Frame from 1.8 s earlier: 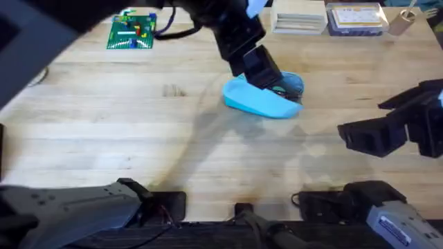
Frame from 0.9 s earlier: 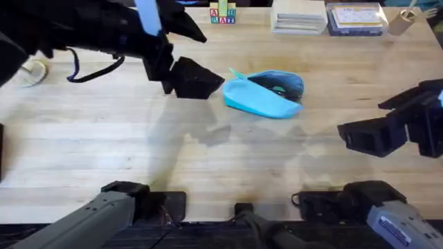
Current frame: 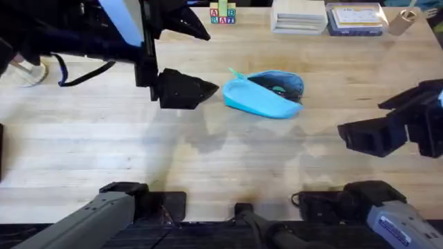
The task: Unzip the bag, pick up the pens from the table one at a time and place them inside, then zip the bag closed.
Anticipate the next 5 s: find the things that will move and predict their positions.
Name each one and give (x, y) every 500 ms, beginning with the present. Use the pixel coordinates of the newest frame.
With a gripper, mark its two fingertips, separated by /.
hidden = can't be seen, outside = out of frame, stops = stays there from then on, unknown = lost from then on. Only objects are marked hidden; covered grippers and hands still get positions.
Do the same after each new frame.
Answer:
robot's left gripper: (209, 38)/(220, 82) (208, 38)/(219, 83) (208, 35)/(219, 80) (208, 36)/(218, 81) (213, 46)/(220, 86) (207, 51)/(211, 85) (211, 56)/(212, 86) (212, 62)/(214, 88) (214, 64)/(216, 88) (216, 67)/(217, 89) (216, 67)/(217, 89)
robot's right gripper: (341, 123)/(381, 103) (341, 123)/(381, 103) (341, 123)/(381, 103) (341, 123)/(381, 103) (341, 122)/(381, 102) (341, 122)/(381, 102) (341, 122)/(381, 102) (341, 122)/(381, 102) (341, 122)/(381, 102) (341, 122)/(381, 102) (340, 106)/(382, 87)

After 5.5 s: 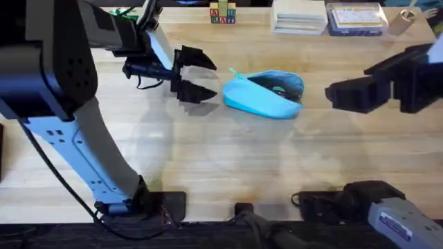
robot's right gripper: (328, 86)/(366, 68) (291, 78)/(322, 57) (259, 69)/(287, 45) (243, 54)/(272, 29) (246, 50)/(278, 26) (241, 61)/(271, 42) (239, 64)/(269, 44) (231, 70)/(260, 49) (227, 76)/(254, 57) (224, 77)/(250, 58) (223, 81)/(248, 63)

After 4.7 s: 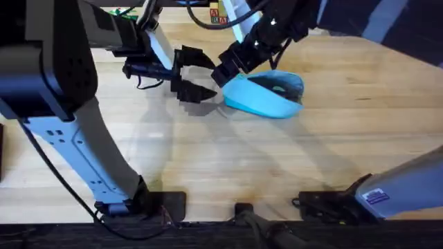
robot's right gripper: (224, 78)/(249, 60) (223, 81)/(248, 64) (225, 86)/(247, 70) (225, 82)/(245, 68) (230, 82)/(245, 71) (232, 81)/(243, 73) (232, 78)/(240, 73) (234, 74)/(236, 73) (235, 72)/(235, 72) (236, 68)/(236, 68) (236, 68)/(236, 68)

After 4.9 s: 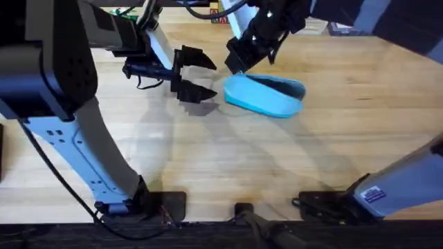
robot's left gripper: (216, 67)/(217, 89) (216, 66)/(217, 88) (223, 68)/(224, 91) (230, 71)/(229, 93) (232, 78)/(232, 87) (232, 82)/(232, 82) stops
robot's right gripper: (236, 68)/(236, 68) (236, 68)/(236, 68) (236, 68)/(236, 68) (236, 68)/(236, 68) (236, 68)/(236, 68) (236, 69)/(236, 69) (238, 71)/(238, 71) (252, 71)/(252, 71) (265, 70)/(265, 70) (283, 67)/(283, 67) (295, 68)/(295, 68)

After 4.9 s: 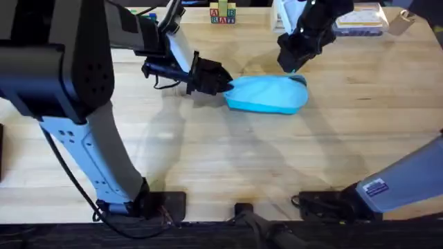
robot's right gripper: (293, 68)/(293, 68) (301, 68)/(302, 68) (311, 69)/(311, 69) (321, 72)/(321, 72) (324, 74)/(324, 74) (321, 81)/(321, 81) (346, 84)/(346, 84) (348, 79)/(348, 79) (365, 54)/(365, 54) (366, 55)/(367, 55) (344, 72)/(399, 50)

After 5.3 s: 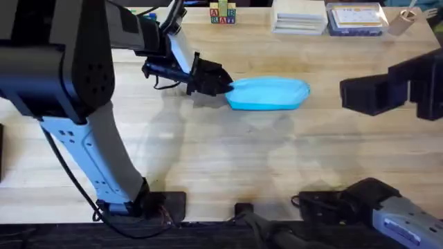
robot's left gripper: (233, 84)/(233, 84) (233, 84)/(233, 84) (233, 71)/(232, 95) (233, 71)/(232, 95) (233, 67)/(231, 89) (226, 58)/(223, 79) (221, 60)/(223, 74) (212, 68)/(221, 75) (195, 49)/(214, 59) (179, 61)/(204, 73) (158, 60)/(193, 74)
robot's right gripper: (346, 81)/(400, 63) (340, 93)/(390, 76) (340, 96)/(390, 78) (340, 96)/(390, 78) (340, 96)/(390, 78) (340, 96)/(390, 78) (340, 96)/(390, 78) (340, 96)/(390, 78) (340, 96)/(390, 79) (340, 96)/(390, 79) (345, 118)/(394, 101)

